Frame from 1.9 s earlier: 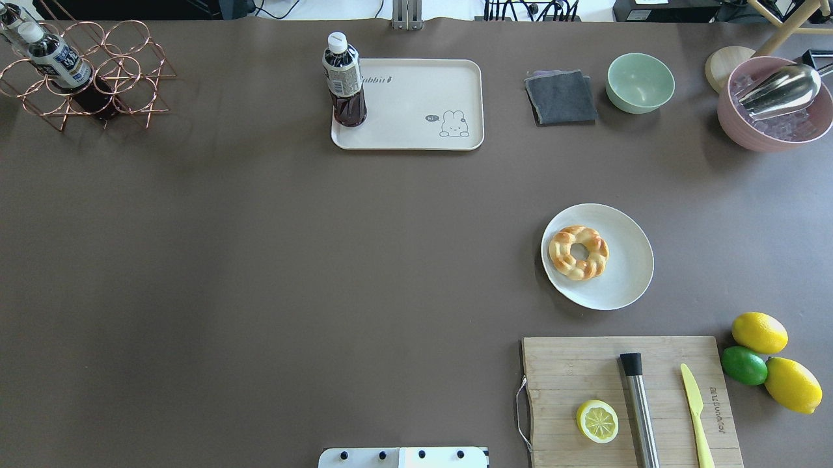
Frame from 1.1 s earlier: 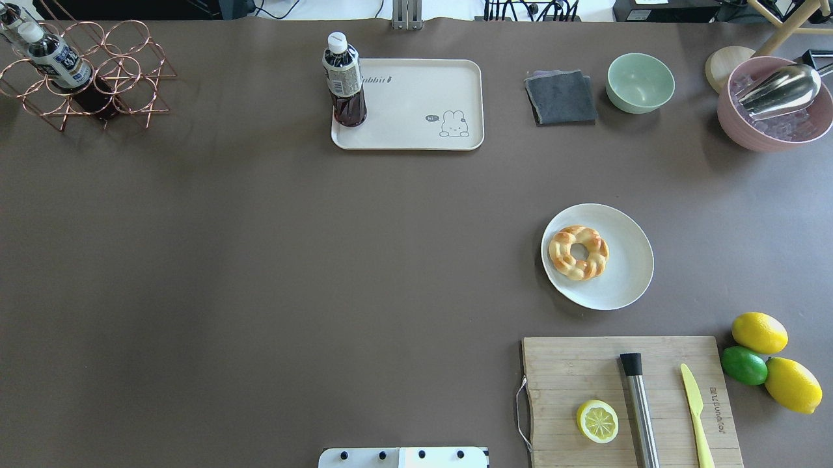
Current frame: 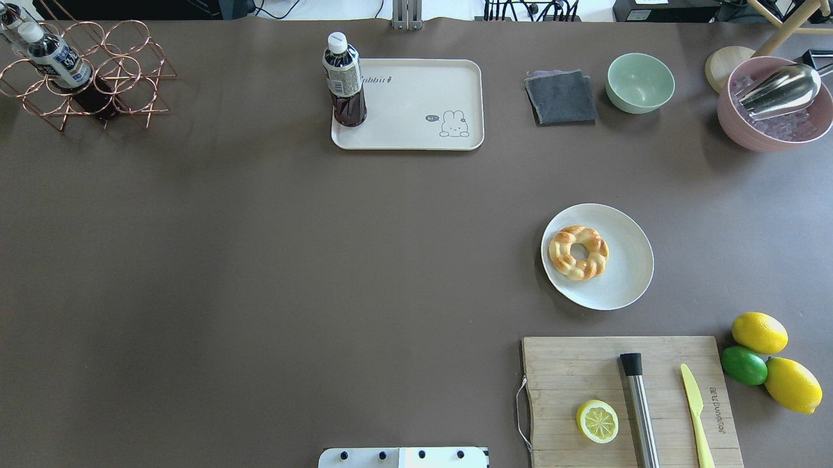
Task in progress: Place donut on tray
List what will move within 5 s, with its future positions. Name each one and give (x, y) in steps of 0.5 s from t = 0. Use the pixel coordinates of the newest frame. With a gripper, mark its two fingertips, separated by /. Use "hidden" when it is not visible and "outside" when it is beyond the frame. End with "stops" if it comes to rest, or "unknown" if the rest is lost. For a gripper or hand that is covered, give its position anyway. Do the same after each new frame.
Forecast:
black robot gripper: outside outside outside outside outside outside outside outside outside (638, 222)/(683, 235) (623, 240)/(668, 250)

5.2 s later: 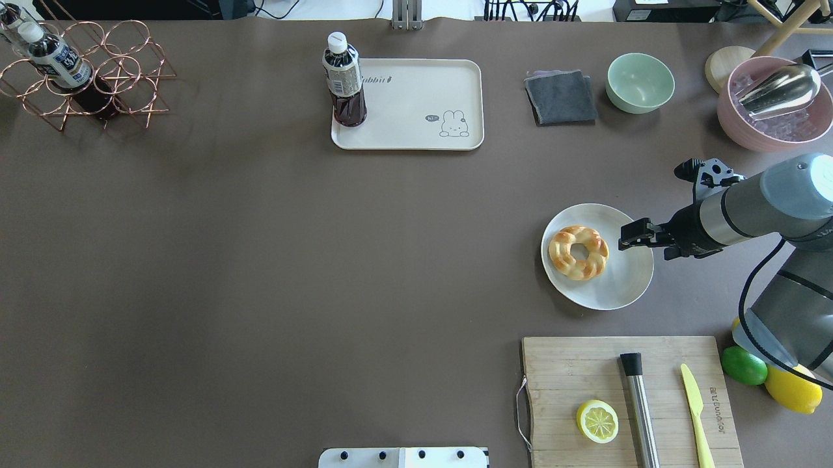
round white plate: (597, 256) (596, 256) (588, 247) (601, 215) (610, 168) (547, 106) (499, 98) (453, 95) (428, 97) stops
golden twisted donut: (578, 252) (578, 252) (570, 241) (580, 209) (588, 161) (528, 99) (484, 92) (441, 90) (417, 91) (413, 95) (413, 96)
black robot gripper: (620, 244)/(664, 255) (633, 252)/(649, 256) (636, 250)/(642, 253) (653, 223)/(657, 226) (662, 178)/(666, 182) (598, 117)/(603, 121) (547, 111)/(552, 115) (497, 109)/(501, 113) (470, 108)/(474, 113) (460, 98)/(476, 112) (456, 83)/(494, 111)

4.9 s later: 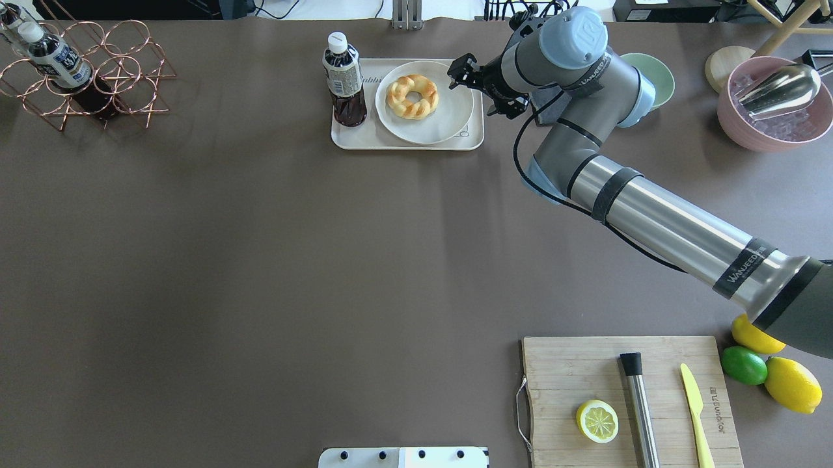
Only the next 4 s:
black robot gripper: (450, 86)/(488, 113) (493, 68)/(531, 98) (609, 103)/(646, 125) (725, 150)/(768, 162) outside outside outside outside outside

